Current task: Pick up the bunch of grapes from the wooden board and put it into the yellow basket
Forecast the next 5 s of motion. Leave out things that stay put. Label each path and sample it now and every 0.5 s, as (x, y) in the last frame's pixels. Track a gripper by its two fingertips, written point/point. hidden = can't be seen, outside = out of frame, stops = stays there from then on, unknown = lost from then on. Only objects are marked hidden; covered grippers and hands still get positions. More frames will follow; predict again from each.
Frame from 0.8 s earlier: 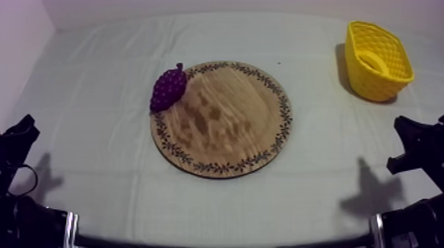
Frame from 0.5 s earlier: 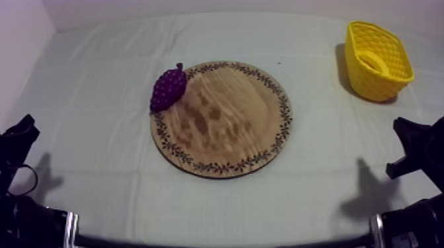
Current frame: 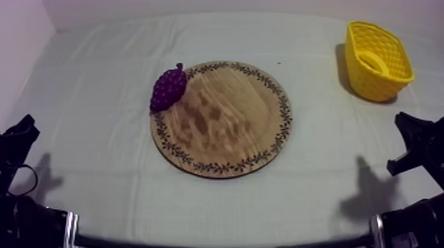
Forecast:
robot's right gripper: (402, 121)/(402, 121) (420, 83)/(420, 83) outside outside outside (186, 11)/(191, 12) (184, 42)/(215, 43) (157, 54)/(207, 54) (153, 67)/(200, 66) (153, 74)/(197, 73) (155, 79)/(197, 77)

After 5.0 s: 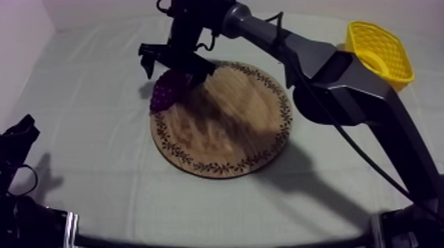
purple bunch of grapes: (169, 89) (170, 89) (179, 77) (221, 44) (302, 10) (370, 15) (384, 47) (385, 62) (390, 62) stops
robot's right gripper: (155, 79)/(197, 77) (159, 85)/(198, 81) (165, 79)/(195, 75) (207, 43)/(239, 42) outside/(324, 5) (372, 6)/(396, 18) (380, 27)/(406, 40) (382, 10)/(417, 27) outside/(433, 5) (434, 23)/(438, 24) (407, 101)/(409, 100)

